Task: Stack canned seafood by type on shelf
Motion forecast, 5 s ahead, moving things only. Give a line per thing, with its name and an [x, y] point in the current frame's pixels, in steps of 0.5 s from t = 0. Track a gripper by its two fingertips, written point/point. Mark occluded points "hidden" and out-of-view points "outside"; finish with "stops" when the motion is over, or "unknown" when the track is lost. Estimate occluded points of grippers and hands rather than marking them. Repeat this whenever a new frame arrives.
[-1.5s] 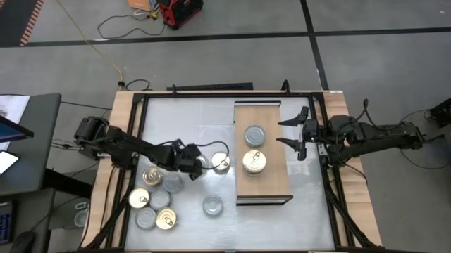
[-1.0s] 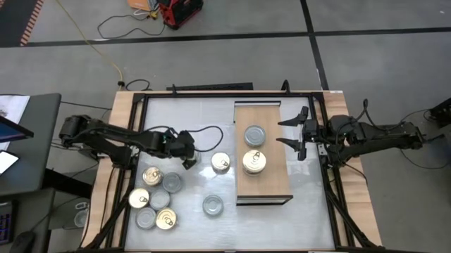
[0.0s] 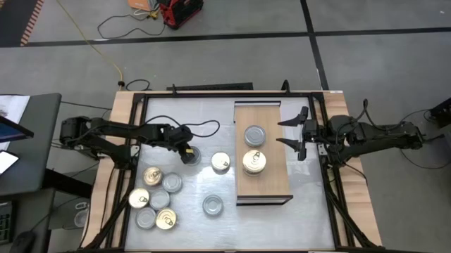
silver can with green label: [192, 156] [189, 152] [187, 148] [185, 146] [186, 146] [187, 146] [184, 139] [180, 134] stops
robot's left gripper: [188, 145]/[190, 148] [185, 142]/[185, 142] [182, 137]/[182, 137] [179, 134]/[184, 139] [181, 138]/[184, 141] [182, 138]/[182, 138] [178, 131]/[178, 131] [173, 125]/[173, 125] [169, 125]/[174, 129] [172, 126]/[172, 126] [174, 123]/[178, 126]

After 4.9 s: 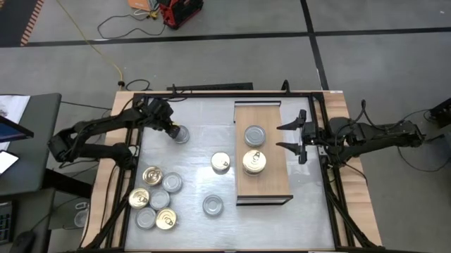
silver can with green label: [180, 134] [178, 131] [175, 129] [172, 126] hidden hidden hidden hidden [192, 157] stops
robot's left gripper: [172, 124]/[176, 126] [178, 123]/[181, 125] [180, 127]/[180, 127] [173, 126]/[173, 126] [176, 129]/[176, 129] [168, 108]/[172, 112] [155, 102]/[160, 106] [168, 121]/[172, 125] [185, 150]/[187, 156] [192, 149]/[192, 156] [192, 147]/[192, 152]

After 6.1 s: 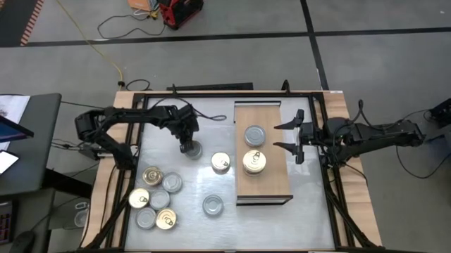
silver can with green label: [193, 150] [190, 144] [193, 140] [195, 137] [195, 137] [194, 137] [192, 138] hidden hidden hidden hidden
robot's left gripper: [191, 141]/[191, 141] [188, 134]/[188, 134] [183, 129]/[183, 129] [186, 130]/[186, 130] [189, 137]/[188, 143] [191, 140]/[190, 144] [190, 149]/[190, 149] [193, 156]/[193, 156] [190, 135]/[187, 146] [184, 126]/[179, 137] [182, 130]/[180, 135]

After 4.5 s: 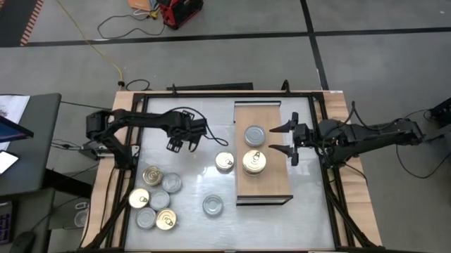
silver can with green label: hidden hidden hidden [224, 122] [239, 121] [246, 121] [249, 123] [251, 125] [262, 125] [259, 129] [257, 131]
robot's left gripper: [184, 126]/[179, 137] [182, 130]/[180, 135] [199, 122]/[199, 128] [232, 116]/[234, 121] [244, 115]/[245, 120] [253, 115]/[253, 121] [253, 116]/[253, 122] [246, 104]/[247, 120] [244, 119]/[244, 136] stops
robot's right gripper: [269, 145]/[270, 130] [269, 146]/[270, 131] [269, 144]/[270, 129] [266, 137]/[267, 124] [258, 130]/[259, 115] [250, 131]/[251, 114] [250, 128]/[250, 118] [252, 129]/[253, 122] [265, 128]/[266, 124] [262, 131]/[262, 129] [259, 129]/[259, 127]

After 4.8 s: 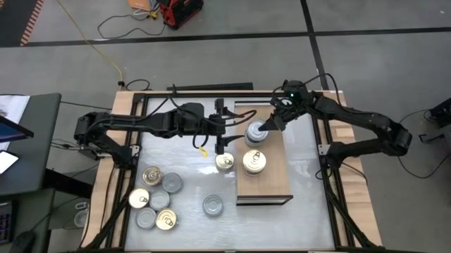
robot's left gripper: [244, 117]/[244, 134] [244, 117]/[244, 134] [244, 117]/[244, 135] [244, 115]/[245, 133] [233, 136]/[230, 152] [220, 143]/[220, 158] [219, 150]/[220, 165] [206, 152]/[209, 166] [210, 144]/[216, 154] [218, 145]/[224, 154] [218, 147]/[223, 157]
robot's right gripper: [259, 130]/[260, 128] [260, 131]/[261, 129] [261, 131]/[264, 129] [262, 128]/[267, 124] [273, 123]/[277, 116] [273, 127]/[275, 116] [268, 119]/[273, 109] [269, 115]/[273, 104] [267, 126]/[270, 113] stops

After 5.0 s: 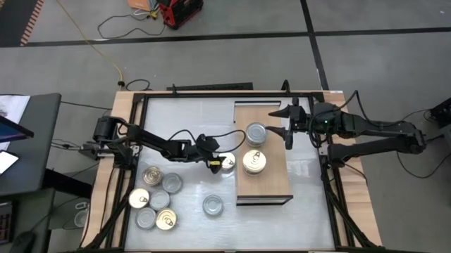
gold-lidded can with pink label: [226, 162] [213, 152] [209, 151] [208, 151] [205, 147] [201, 140] [199, 130] [199, 122] [200, 119] [202, 116] [206, 122]
robot's left gripper: [218, 147]/[223, 157] [203, 138]/[209, 148] [198, 134]/[205, 142] [197, 138]/[202, 144] [200, 144]/[200, 144] [193, 138]/[193, 138] [194, 129]/[196, 131] [194, 118]/[205, 128] [193, 112]/[206, 119] [198, 115]/[204, 119] [205, 118]/[208, 127]
robot's right gripper: [266, 128]/[269, 115] [266, 128]/[269, 116] [266, 132]/[269, 118] [266, 131]/[269, 118] [266, 131]/[269, 118] [266, 131]/[269, 118] [266, 131]/[269, 118] [266, 134]/[268, 120] [266, 134]/[268, 120] [266, 134]/[269, 121] [267, 140]/[268, 125]

